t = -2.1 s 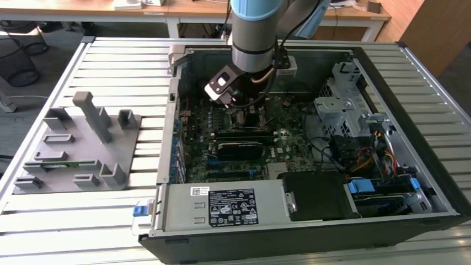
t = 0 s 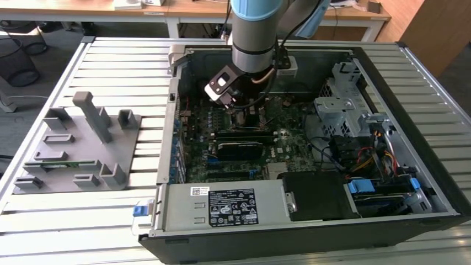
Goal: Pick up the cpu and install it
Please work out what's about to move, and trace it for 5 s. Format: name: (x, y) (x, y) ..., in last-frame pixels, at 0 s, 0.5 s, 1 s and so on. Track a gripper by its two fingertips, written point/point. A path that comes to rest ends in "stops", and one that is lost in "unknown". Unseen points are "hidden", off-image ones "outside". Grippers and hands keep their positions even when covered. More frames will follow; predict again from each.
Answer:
gripper: (248, 130)/(246, 114) (248, 129)/(246, 114) (248, 129)/(246, 113) (248, 128)/(246, 111) (249, 127)/(247, 110) (248, 123)/(247, 112) (248, 119)/(247, 115) (248, 117)/(248, 117) stops

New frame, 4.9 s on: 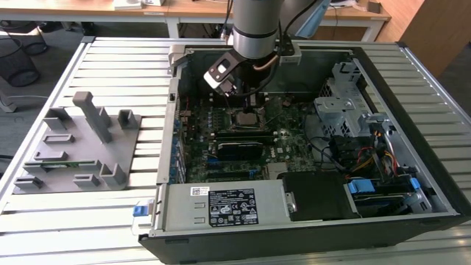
gripper: (248, 115)/(248, 115) (248, 114)/(248, 114) (248, 114)/(248, 114) (248, 113)/(248, 113) (248, 113)/(248, 113) (249, 112)/(249, 112) (249, 110)/(249, 110) (248, 109)/(248, 109) (248, 106)/(248, 106) (248, 104)/(248, 103) (249, 101)/(249, 101)

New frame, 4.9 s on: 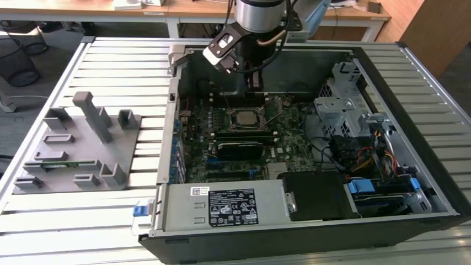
gripper: (249, 101)/(249, 101) (252, 101)/(252, 101) (255, 101)/(255, 101) (258, 101)/(258, 101) (260, 102)/(260, 102) (261, 103)/(261, 103) (263, 105)/(263, 104) (266, 105)/(266, 105) (270, 105)/(270, 105) stops

